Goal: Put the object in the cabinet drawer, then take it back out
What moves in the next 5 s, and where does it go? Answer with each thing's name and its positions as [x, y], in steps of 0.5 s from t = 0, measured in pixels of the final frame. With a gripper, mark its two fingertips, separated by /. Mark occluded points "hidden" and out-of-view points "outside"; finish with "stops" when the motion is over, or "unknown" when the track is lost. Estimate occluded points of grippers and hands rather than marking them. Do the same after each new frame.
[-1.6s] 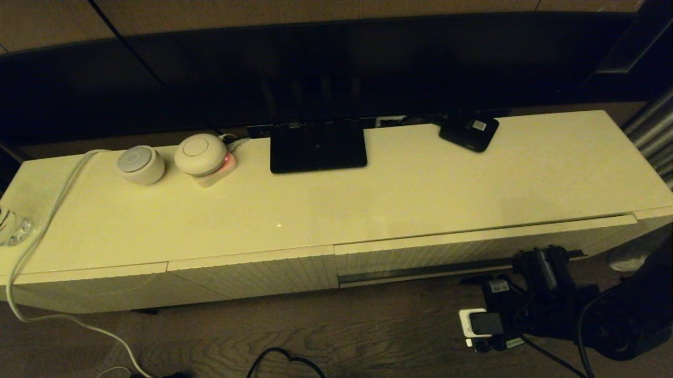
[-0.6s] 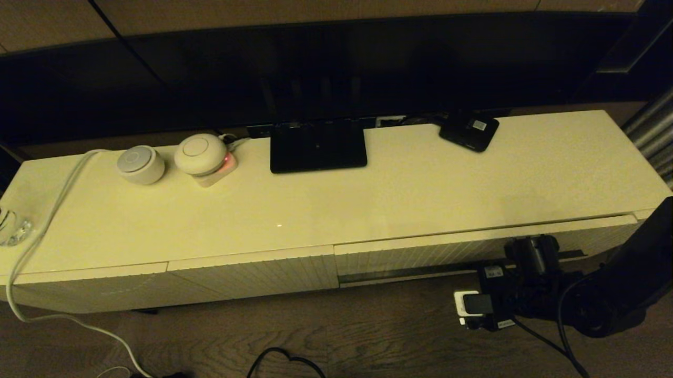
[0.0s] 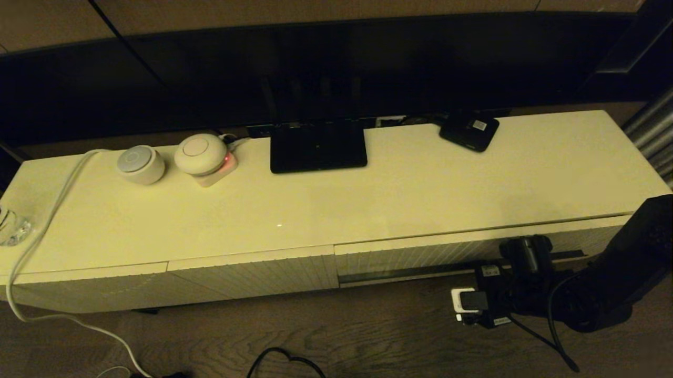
white cabinet drawer: [480, 233] [481, 242] [484, 254] stops
robot's right gripper: [466, 316]/[458, 269] [475, 333]/[465, 284] [487, 365]/[473, 311] [495, 375]/[480, 317] [514, 371]/[504, 332] outside [598, 355]/[598, 354] [551, 307]/[553, 307] [515, 288]/[516, 288] [500, 276]/[501, 276] [499, 267]/[500, 268]

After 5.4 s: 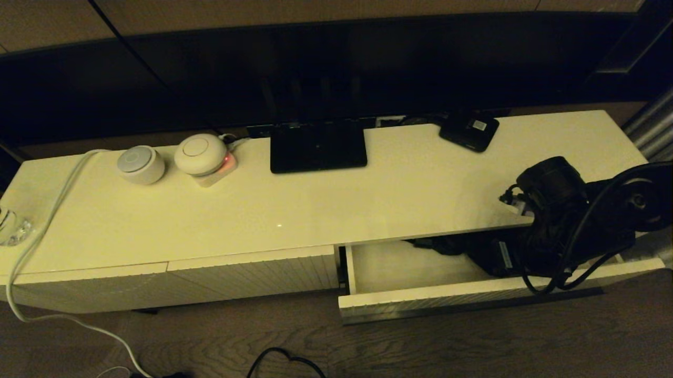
white cabinet drawer: [485, 258] [487, 266] [492, 281] [495, 292] [498, 301] stops
black folding umbrella: [487, 247] [490, 254] [495, 267] [499, 279] [502, 288] stops
robot's right gripper: [495, 272]/[496, 272] [496, 292]/[497, 292] [521, 323]/[522, 323] [525, 349]/[526, 349] [533, 375]/[534, 374] [522, 339]/[523, 339] [566, 324]/[566, 323] [562, 337]/[562, 335] [566, 343]/[551, 303] [555, 328]/[538, 277] [542, 323]/[525, 271]

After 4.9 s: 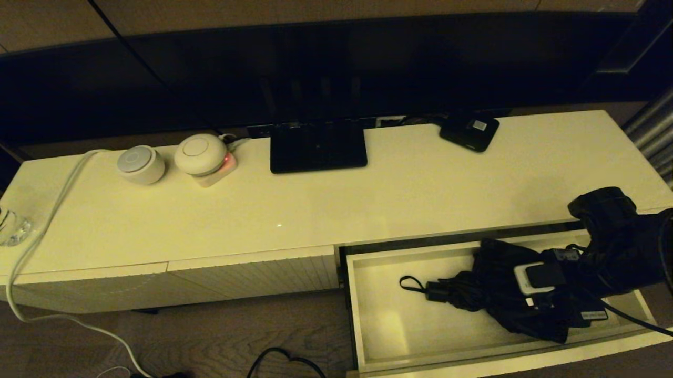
black folding umbrella: [503, 291] [503, 289] [503, 289] [503, 290] [501, 291] [511, 289] [528, 271] [549, 210] [534, 159] [524, 165] [513, 171]
robot's right gripper: [545, 325]/[528, 273] [533, 317]/[517, 266] [527, 320]/[512, 269] [524, 320]/[513, 281] [522, 311]/[518, 297] [537, 308]/[536, 304] [562, 288]/[561, 283] [592, 231]/[592, 226] [570, 179]/[571, 174] [544, 181]/[545, 177] [540, 198]/[546, 168]

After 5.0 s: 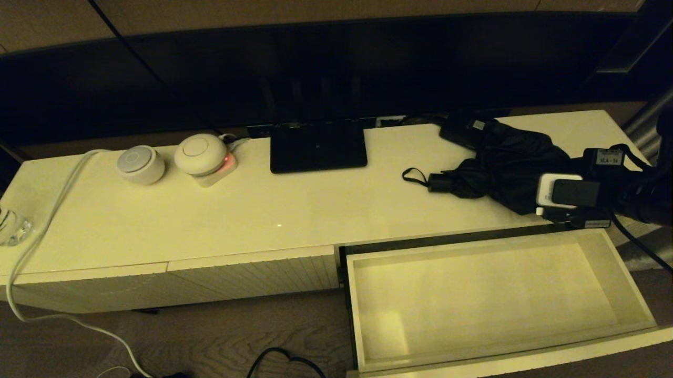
white cabinet drawer: [498, 303] [498, 303] [498, 303] [498, 303] [498, 303] [496, 294] [490, 275] [484, 252] [481, 238] [479, 232] [478, 232]
robot's right gripper: [540, 198]/[546, 168] [554, 195]/[569, 142] [588, 264]/[595, 230] [582, 358]/[582, 356] outside [530, 373]/[529, 371] [511, 322]/[511, 321] [500, 278]/[500, 277] [491, 259]/[491, 258] [484, 248]/[484, 247] [498, 268]/[498, 267]

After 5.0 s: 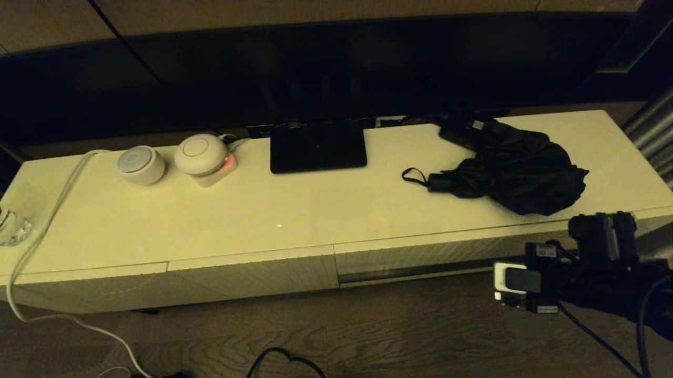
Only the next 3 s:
robot's right gripper: [498, 268]/[498, 267] [559, 259]/[560, 258] outside outside outside stops

